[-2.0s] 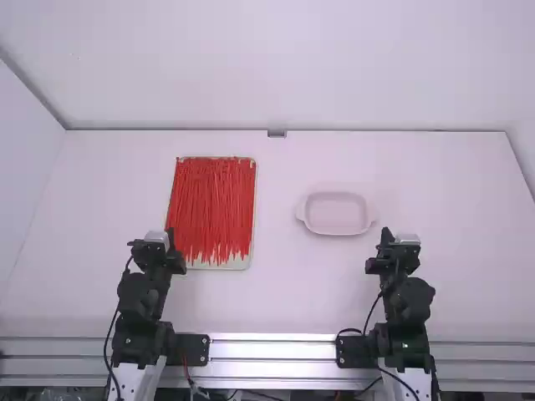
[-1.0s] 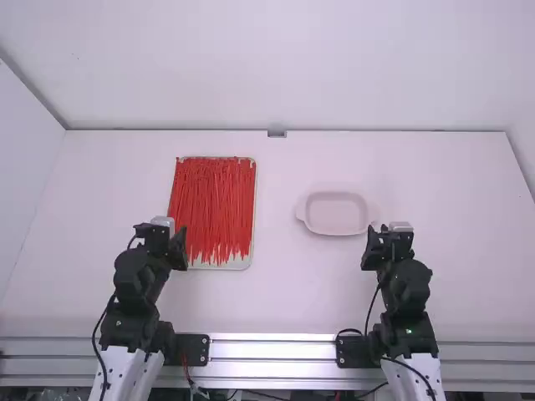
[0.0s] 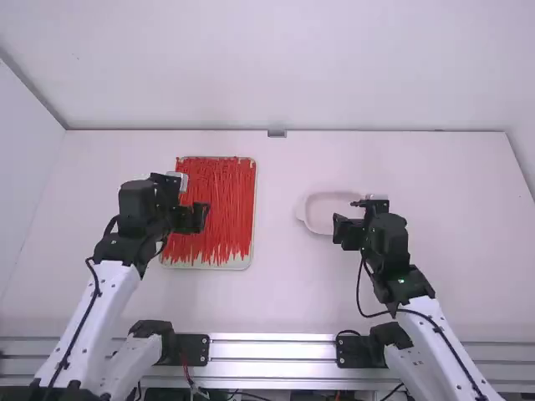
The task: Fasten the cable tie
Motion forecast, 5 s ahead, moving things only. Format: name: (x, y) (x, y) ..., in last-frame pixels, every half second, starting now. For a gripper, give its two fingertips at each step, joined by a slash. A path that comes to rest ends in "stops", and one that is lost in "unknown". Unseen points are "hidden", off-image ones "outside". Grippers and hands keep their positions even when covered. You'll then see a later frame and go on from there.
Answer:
robot's left gripper: (180, 202)/(209, 206) (183, 198)/(214, 200) (178, 184)/(210, 184) (188, 160)/(219, 161) (206, 146)/(236, 149) (215, 150)/(242, 153) (222, 159)/(239, 161) (226, 160)/(236, 161) (226, 163)/(235, 164) stops
robot's right gripper: (334, 215)/(364, 214) (324, 213)/(358, 210) (321, 214)/(356, 211) (320, 203)/(355, 201) (317, 205)/(351, 202) stops

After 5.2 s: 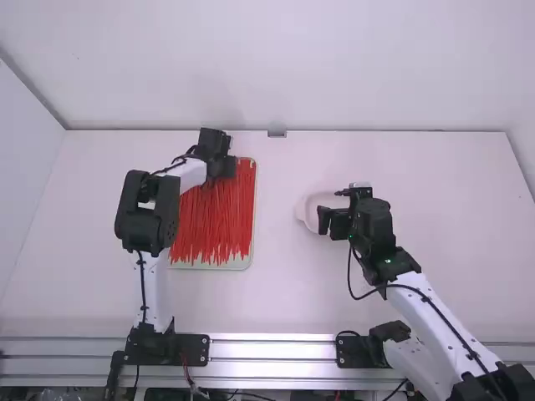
red cable tie: (220, 207) (220, 207) (213, 197) (207, 186) (203, 186) (215, 197) (238, 200) (246, 200) (255, 201) (262, 200) (271, 195)
robot's left gripper: (225, 165)/(231, 166) (228, 163)/(229, 163) (224, 163)/(225, 163) (212, 128)/(213, 128) (196, 134)/(197, 134) (215, 150)/(216, 150) (243, 151)/(244, 152) (251, 151)/(251, 151) (268, 157)/(269, 158) (268, 156)/(269, 156) (264, 155)/(278, 164)
robot's right gripper: (318, 208)/(352, 204) (317, 208)/(352, 204) (318, 207)/(352, 204) (316, 206)/(350, 202) (308, 201)/(341, 194) (293, 193)/(321, 179) (273, 196)/(301, 176) (260, 186)/(286, 169) (254, 188)/(274, 174) (261, 182)/(263, 180) (267, 178)/(267, 178)

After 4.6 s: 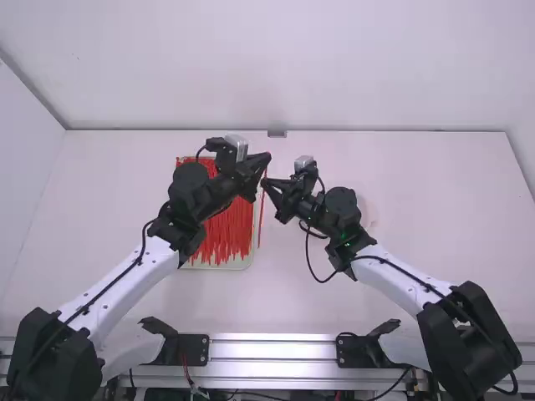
red cable tie: (263, 199) (273, 195) (284, 195) (282, 192) (277, 190) (280, 187) (280, 185) (277, 186) (265, 172) (259, 162) (261, 165)
robot's left gripper: (268, 156)/(269, 156) (264, 158)/(280, 169) (261, 137)/(272, 163) (276, 144)/(274, 161) (286, 155)/(285, 161) (287, 153)/(285, 160) (287, 149)/(286, 154) (286, 150)/(286, 150) (261, 126)/(261, 126) (258, 107)/(258, 107) (259, 111)/(259, 111)
robot's right gripper: (262, 181)/(262, 181) (272, 176)/(272, 176) (281, 177)/(281, 177) (278, 176)/(278, 176) (274, 173)/(274, 173) (278, 170)/(278, 170) (278, 169)/(278, 169) (278, 169)/(278, 169) (276, 189)/(282, 155) (277, 190)/(285, 151) (291, 198)/(301, 152)

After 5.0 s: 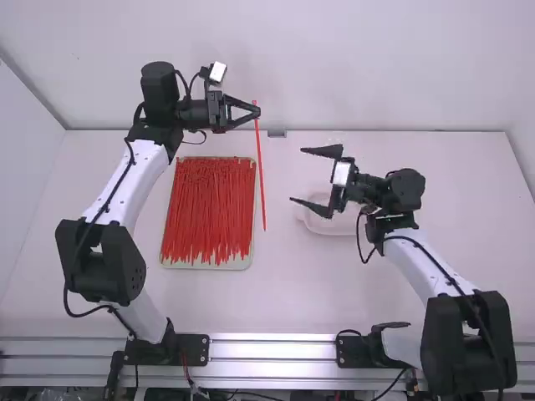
red cable tie: (261, 165) (266, 179) (270, 189) (271, 190) (272, 190) (272, 190) (272, 189) (274, 187) (274, 177) (272, 156) (269, 145)
robot's left gripper: (259, 111)/(259, 111) (261, 125)/(261, 125) (273, 138)/(273, 138) (274, 137)/(274, 137) (274, 138)/(274, 138) (274, 138)/(274, 138) (274, 138)/(274, 138) (274, 139)/(274, 139) (275, 141)/(275, 141) (275, 129)/(275, 129) (268, 118)/(268, 118)
robot's right gripper: (291, 198)/(301, 152) (284, 217)/(287, 184) (273, 225)/(275, 200) (270, 227)/(271, 215) (270, 223)/(271, 220) (271, 223)/(271, 223) (271, 223)/(271, 223) (272, 221)/(272, 221) (271, 213)/(271, 213) (275, 163)/(275, 163) (267, 152)/(267, 152)

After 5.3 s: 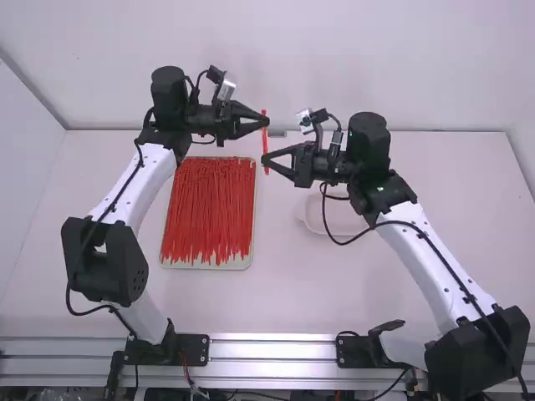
red cable tie: (265, 146) (264, 151) (267, 157) (270, 160) (272, 157) (274, 156) (275, 155) stops
robot's left gripper: (269, 121)/(269, 121) (268, 130)/(268, 130) (269, 139)/(269, 139) (277, 140)/(277, 140) (278, 137)/(278, 137) (279, 136)/(279, 136) stops
robot's right gripper: (262, 160)/(262, 160) (261, 166)/(261, 166) (265, 171)/(265, 171) (265, 170)/(265, 170) (268, 167)/(268, 167) (270, 165)/(270, 165) (273, 161)/(273, 161) stops

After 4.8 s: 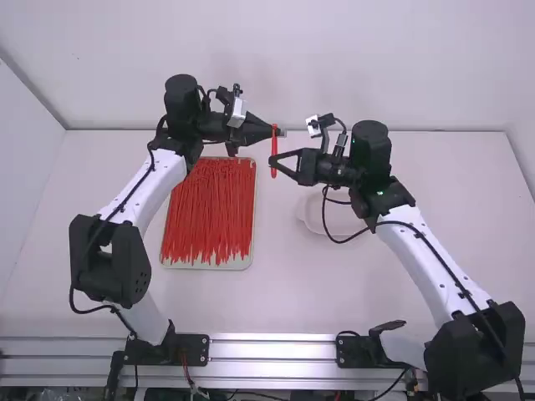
robot's right gripper: (270, 161)/(270, 161) (272, 159)/(272, 159) (270, 158)/(270, 158) (270, 158)/(270, 158) (270, 159)/(270, 159) (270, 161)/(270, 161) (271, 160)/(271, 160) (272, 159)/(272, 159) (272, 157)/(272, 157) (276, 149)/(276, 149) (277, 146)/(277, 146)

